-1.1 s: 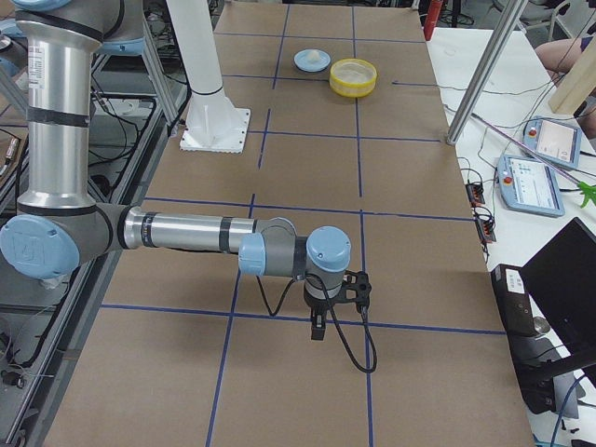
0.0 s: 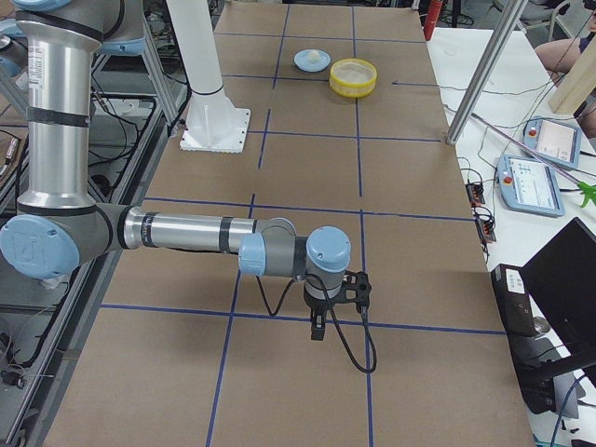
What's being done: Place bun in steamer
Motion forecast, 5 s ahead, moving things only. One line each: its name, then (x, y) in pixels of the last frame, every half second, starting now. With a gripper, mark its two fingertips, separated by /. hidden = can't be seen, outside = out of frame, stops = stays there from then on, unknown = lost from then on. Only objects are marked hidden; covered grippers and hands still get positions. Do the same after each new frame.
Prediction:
white bun: (313, 57) (313, 57) (313, 57) (313, 57) (313, 57) (313, 57) (313, 57) (319, 54) (331, 48) (343, 53) (354, 66)
right gripper: outside outside outside (323, 47)/(323, 43) (320, 53)/(320, 49) (316, 59)/(316, 54) (315, 61)/(316, 56) (321, 58)/(321, 53) (332, 51)/(332, 46) (344, 55)/(344, 51) (355, 68)/(355, 64)

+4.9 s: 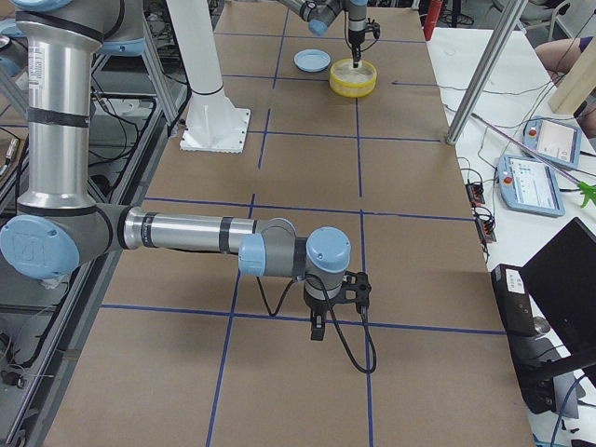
right gripper: (356, 67)/(356, 63) (352, 74)/(352, 70) (350, 78)/(351, 73) (349, 78)/(350, 74) (349, 78)/(350, 74) (349, 78)/(350, 74) outside outside outside outside outside

